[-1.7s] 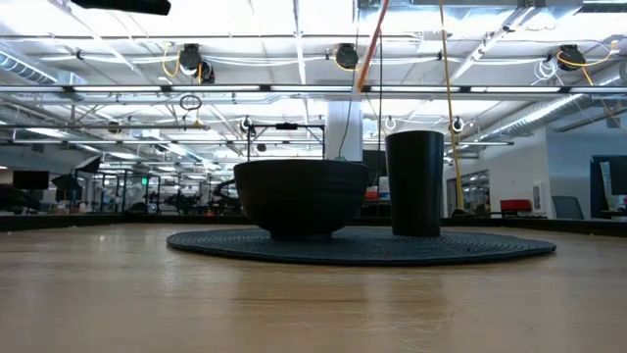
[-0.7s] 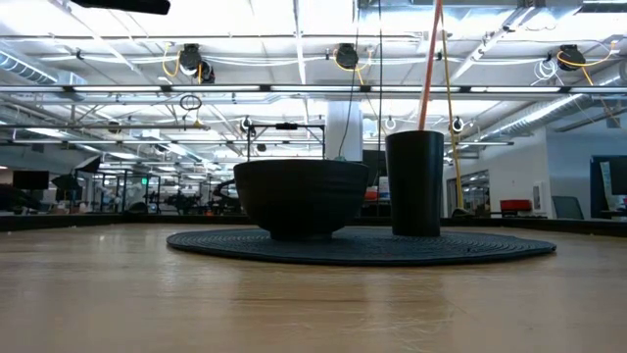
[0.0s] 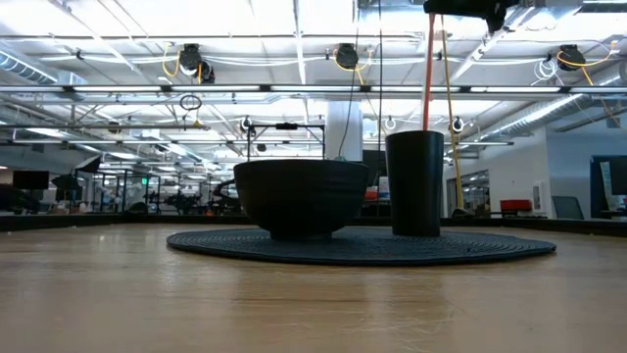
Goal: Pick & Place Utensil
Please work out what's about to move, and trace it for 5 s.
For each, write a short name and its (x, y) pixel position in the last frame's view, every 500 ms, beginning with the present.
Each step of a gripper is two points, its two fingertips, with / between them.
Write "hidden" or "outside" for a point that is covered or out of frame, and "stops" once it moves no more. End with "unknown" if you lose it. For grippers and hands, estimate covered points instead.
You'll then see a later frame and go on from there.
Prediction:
orange straw: (428, 76) (430, 84) (427, 97) (420, 124) (419, 138) (411, 137) (404, 136) (407, 140) stops
tall black cup: (415, 183) (415, 183) (415, 183) (415, 183) (409, 183) (396, 184) (389, 184) stops
robot's left gripper: outside outside (255, 1)/outside (221, 43)/(203, 29) (220, 50)/(202, 37) (220, 50)/(202, 37) (220, 50)/(202, 37) (220, 51)/(202, 38) (219, 57)/(201, 45) stops
robot's right gripper: (428, 4)/(428, 4) (432, 16)/(432, 16) (428, 22)/(428, 22) (416, 45)/(416, 45) (420, 78)/(420, 78) (420, 66)/(419, 72) (420, 65)/(419, 71) (420, 64)/(418, 71) (419, 37)/(414, 51) (437, 1)/(429, 19) outside/(459, 5)

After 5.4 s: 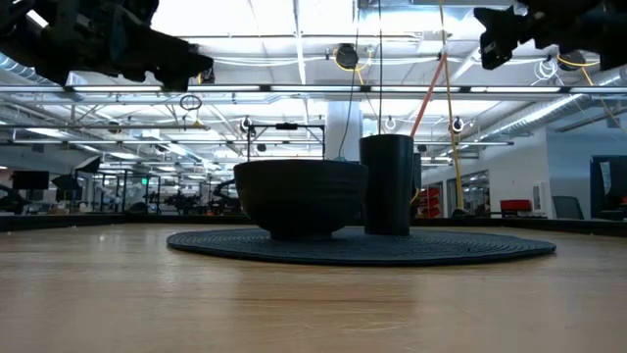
robot's left gripper: (212, 59)/(189, 46) (207, 50)/(186, 34) (178, 65)/(158, 50) (174, 58)/(153, 42) (177, 65)/(159, 51) (175, 78)/(152, 65) (168, 63)/(140, 50) (166, 63)/(145, 50) (164, 70)/(150, 61) (151, 58)/(131, 47) (144, 55)/(118, 44)
robot's right gripper: outside/(477, 5) outside/(495, 17) (536, 9)/(506, 28) (540, 15)/(509, 33) (536, 30)/(509, 44) (534, 50)/(507, 62) (535, 53)/(507, 66) (535, 67)/(507, 79) (534, 69)/(506, 82) (534, 69)/(506, 82) (534, 58)/(506, 71)

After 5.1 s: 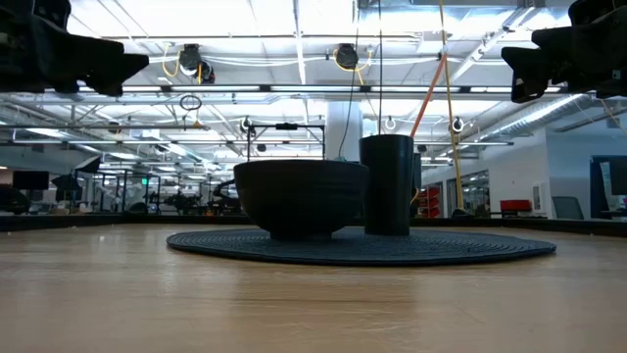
robot's left gripper: (147, 59)/(122, 49) (148, 70)/(121, 62) (154, 84)/(132, 78) (157, 88)/(138, 81) (157, 85)/(138, 78) (158, 83)/(140, 72) stops
robot's right gripper: (534, 58)/(506, 71) (534, 65)/(506, 78) (534, 73)/(507, 85) (515, 94)/(495, 106) stops

